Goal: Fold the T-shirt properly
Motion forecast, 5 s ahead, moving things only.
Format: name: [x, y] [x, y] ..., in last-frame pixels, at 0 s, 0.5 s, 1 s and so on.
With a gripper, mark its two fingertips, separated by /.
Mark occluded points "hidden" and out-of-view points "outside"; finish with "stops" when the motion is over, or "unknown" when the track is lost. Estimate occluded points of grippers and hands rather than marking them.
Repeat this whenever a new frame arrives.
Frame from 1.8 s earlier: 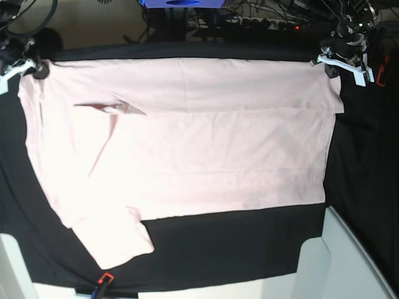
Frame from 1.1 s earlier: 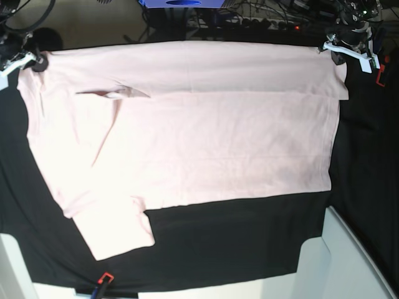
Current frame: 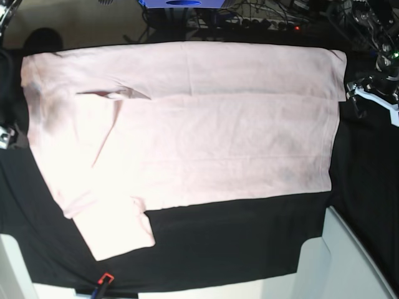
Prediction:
robot's left gripper: [383, 105]/[357, 111] [368, 123]/[341, 127] [362, 126]/[336, 130] [361, 139]/[335, 145] [348, 155]/[321, 157] [347, 159]/[317, 168] [327, 151]/[298, 160] [340, 149]/[311, 158] [325, 153]/[296, 162] [314, 156]/[312, 157] [323, 160]/[322, 160]
robot's right gripper: [24, 142]/[5, 137] [51, 165]/[32, 157] [50, 164]/[36, 159] [50, 160]/[46, 159] [51, 161]/[50, 161] stops

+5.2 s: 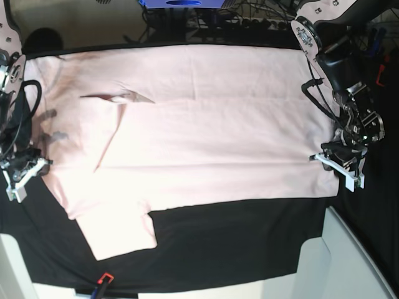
pale pink T-shirt: [180, 135] [180, 133] [180, 129] [180, 126] [179, 123] [177, 112] stops
robot's left gripper: [326, 163]/[326, 164] [330, 165]/[329, 165] [332, 157]/[331, 157] [338, 156]/[337, 156] [334, 135]/[333, 135] [340, 120]/[338, 120] [366, 122]/[338, 121] [373, 136]/[346, 137] [374, 128]/[348, 129] [374, 132]/[349, 134] [365, 141]/[357, 142]
robot's right gripper: [46, 168]/[46, 168] [44, 167]/[43, 167] [38, 162]/[37, 162] [38, 162]/[37, 162] [37, 145]/[36, 145] [35, 120]/[35, 120] [27, 131]/[0, 136] [58, 163]/[34, 166] [69, 158]/[46, 158] [65, 157]/[64, 157] [60, 158]/[59, 158]

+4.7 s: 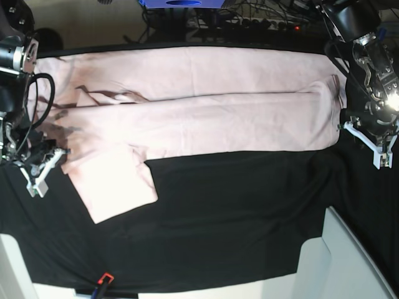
pale pink T-shirt: [176, 112] [176, 112] [176, 112] [178, 115] [180, 117] [183, 121] [186, 126] [189, 129] [185, 122] [182, 115] [178, 110]
robot's left gripper: [366, 141]/[357, 142] [367, 133]/[341, 135] [352, 138]/[327, 143] [332, 140]/[317, 143] [336, 160]/[335, 160] [349, 181]/[348, 181] [350, 191]/[349, 191] [351, 193]/[350, 193] [347, 174]/[346, 174] [346, 147]/[345, 147] [342, 126]/[342, 126]
robot's right gripper: [65, 157]/[64, 157] [59, 158]/[59, 158] [59, 158]/[59, 158] [59, 157]/[59, 157] [57, 170]/[57, 170] [55, 178]/[55, 178] [50, 207]/[49, 207] [49, 211]/[49, 211] [53, 186]/[52, 186] [54, 166]/[54, 166] [62, 141]/[61, 141]

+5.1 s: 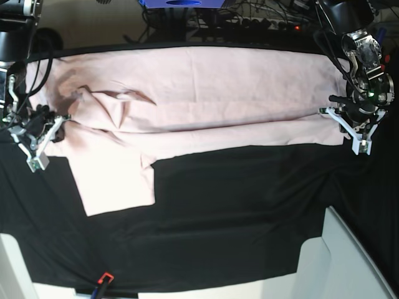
robot's left gripper: [342, 127]/[341, 127] [337, 121]/[336, 120] [342, 124]/[341, 124] [342, 126]/[341, 126] [343, 124]/[343, 124] [362, 130]/[343, 127] [381, 145]/[361, 142] [382, 136]/[361, 133] stops
robot's right gripper: [62, 137]/[62, 137] [62, 133]/[62, 133] [56, 139]/[56, 139] [49, 147]/[49, 147] [51, 137]/[51, 137] [41, 133]/[26, 135] [48, 182]/[28, 184] [84, 189]/[65, 188] [106, 180]/[87, 179] [100, 176]/[100, 176] [95, 157]/[94, 157]

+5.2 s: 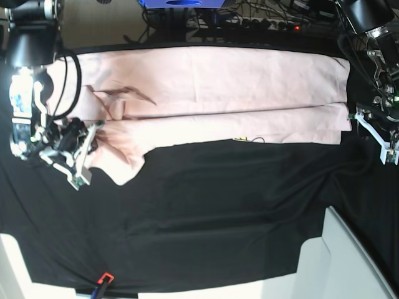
robot's left gripper: [383, 134]/[363, 132] [383, 134]/[363, 133] [383, 134]/[362, 133] [383, 134]/[362, 133] [371, 136]/[351, 133] [372, 139]/[351, 136] [375, 140]/[355, 137] [374, 141]/[354, 138] [372, 133]/[351, 130] [375, 107]/[347, 107] [355, 103]/[328, 106]
robot's right gripper: [94, 143]/[93, 143] [93, 110]/[92, 111] [95, 86]/[94, 86] [103, 78]/[87, 88] [77, 111]/[60, 117] [118, 127]/[117, 127] [119, 111]/[118, 111] [133, 90]/[133, 91] [74, 118]/[73, 118] [74, 112]/[73, 112] [78, 104]/[78, 104]

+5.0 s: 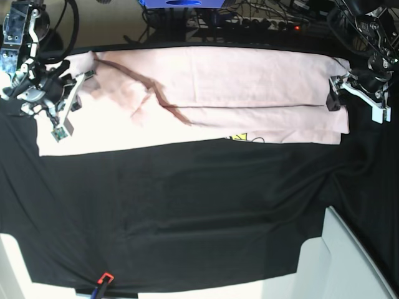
pale pink T-shirt: [186, 98] [186, 98] [186, 98] [186, 98] [186, 98] [186, 98] [183, 98] [174, 97] [153, 97] [144, 97] [143, 97]
robot's left gripper: [355, 103]/[328, 106] [343, 109]/[318, 113] [348, 110]/[323, 117] [348, 109]/[323, 117] [330, 113]/[319, 116] [325, 111]/[324, 112] [333, 116]/[331, 116] [276, 108]/[274, 108] [210, 113]/[208, 112] [179, 102]/[177, 101] [181, 102]/[176, 97]

